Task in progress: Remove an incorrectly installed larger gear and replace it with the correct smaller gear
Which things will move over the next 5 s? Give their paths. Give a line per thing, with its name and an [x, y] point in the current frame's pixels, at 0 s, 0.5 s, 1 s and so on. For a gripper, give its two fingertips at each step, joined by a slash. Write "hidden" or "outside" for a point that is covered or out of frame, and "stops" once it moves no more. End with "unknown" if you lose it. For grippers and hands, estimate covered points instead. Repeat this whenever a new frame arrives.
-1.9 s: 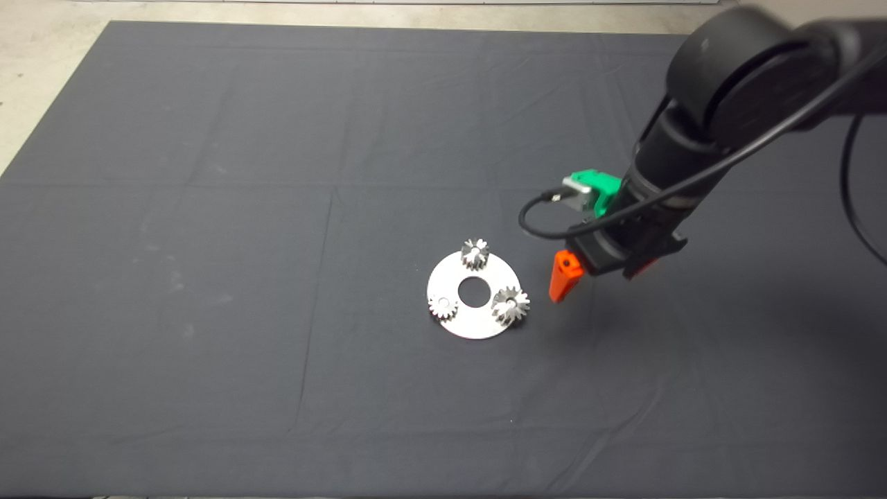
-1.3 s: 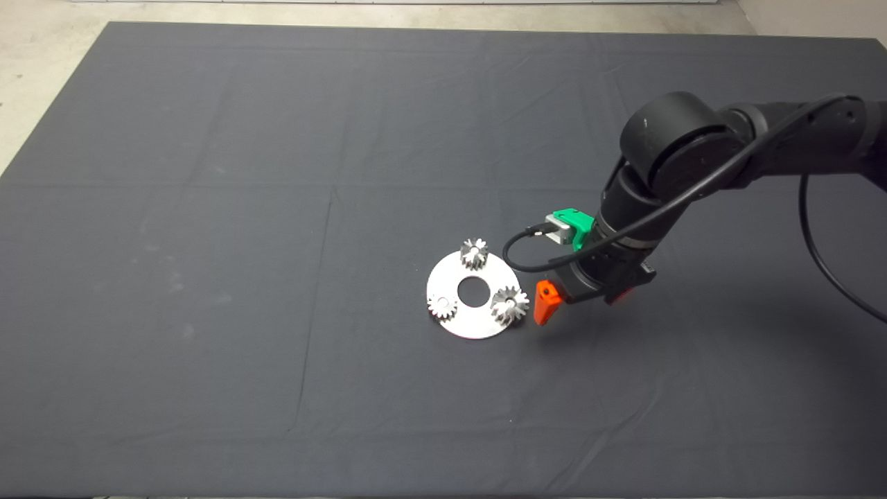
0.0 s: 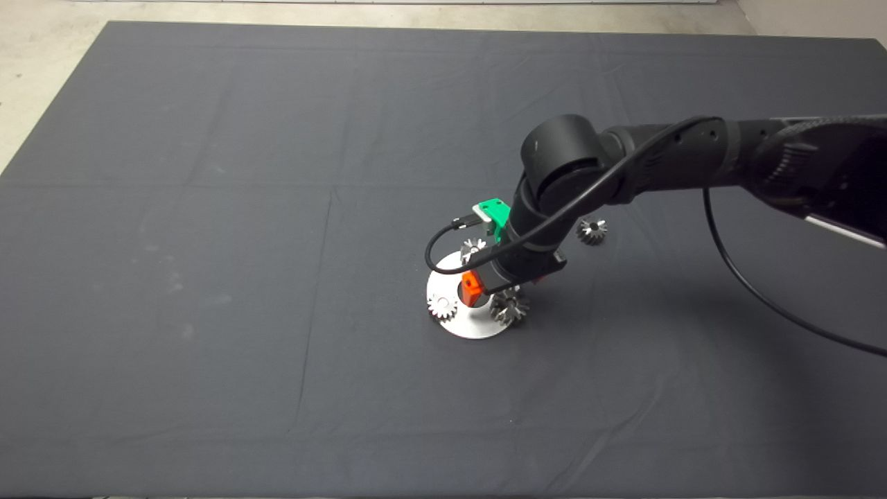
robot's right gripper: [473, 303]/[530, 284] [471, 305]/[526, 287] [471, 304]/[526, 286] [487, 305]/[538, 288] [496, 304]/[544, 288] [488, 304]/[527, 291] [484, 303]/[520, 290] [485, 305]/[519, 293] [489, 309]/[520, 297] stops

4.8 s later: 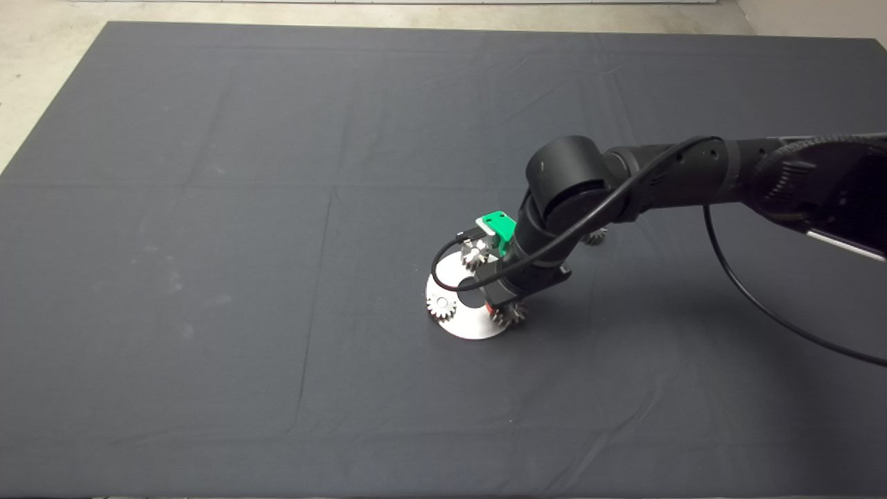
larger metal gear: [509, 306] [508, 306] [508, 305] [517, 284] [553, 257] [620, 288] [653, 306] [657, 296] [650, 289] [638, 287] [638, 287]
robot's right gripper: [495, 310]/[520, 300] [495, 310]/[519, 300] [497, 304]/[519, 296] [501, 281]/[524, 273] [535, 252]/[558, 246] [630, 284]/[654, 283] [651, 305]/[675, 303] [649, 298]/[673, 295] [648, 287]/[677, 283] [646, 281]/[683, 277] [616, 252]/[658, 247]

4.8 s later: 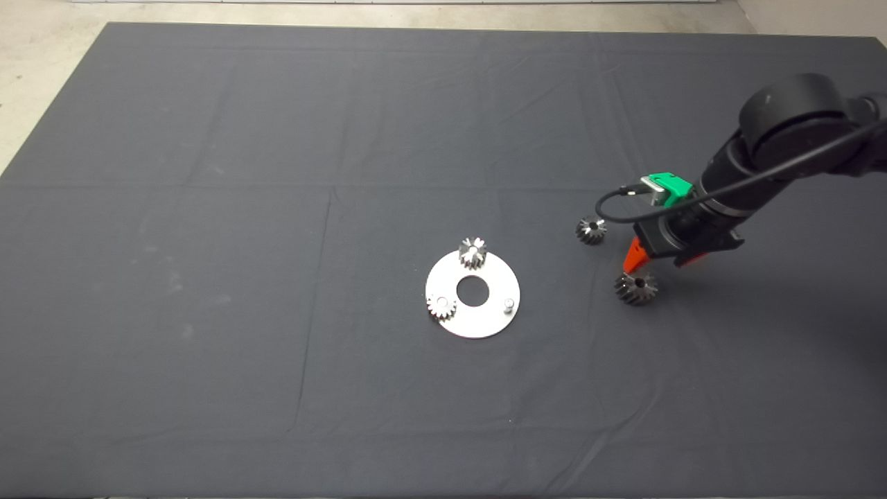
robot's right gripper: [635, 271]/[678, 266] [589, 216]/[630, 214] [578, 210]/[618, 208] [576, 233]/[615, 232] [571, 242]/[609, 238] [566, 246]/[604, 241] [576, 239]/[613, 233] [576, 235]/[613, 228] [577, 227]/[615, 220] [583, 231]/[620, 224] [583, 234]/[619, 226]

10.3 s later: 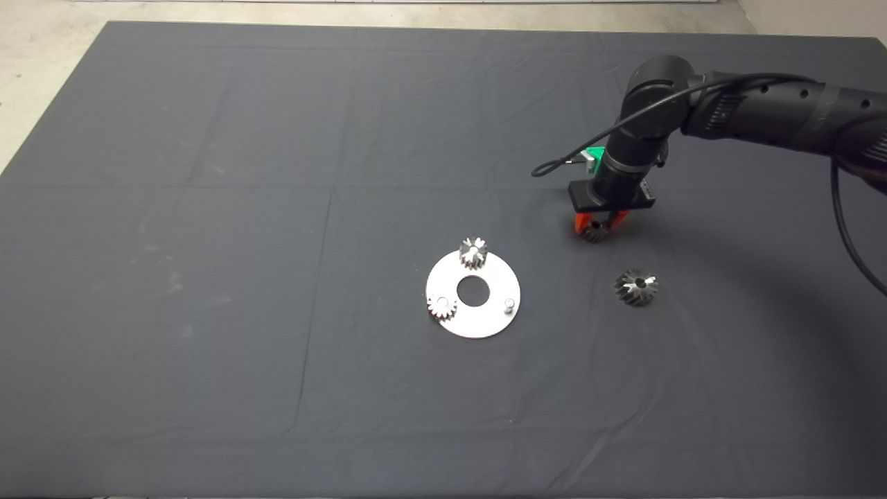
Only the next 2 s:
smaller metal gear: [596, 229] [583, 239] [581, 208] [543, 213] [507, 234]
robot's right gripper: [584, 230]/[607, 228] [572, 240]/[594, 238] [571, 209]/[592, 207] [534, 213]/[556, 208] [495, 238]/[518, 232]

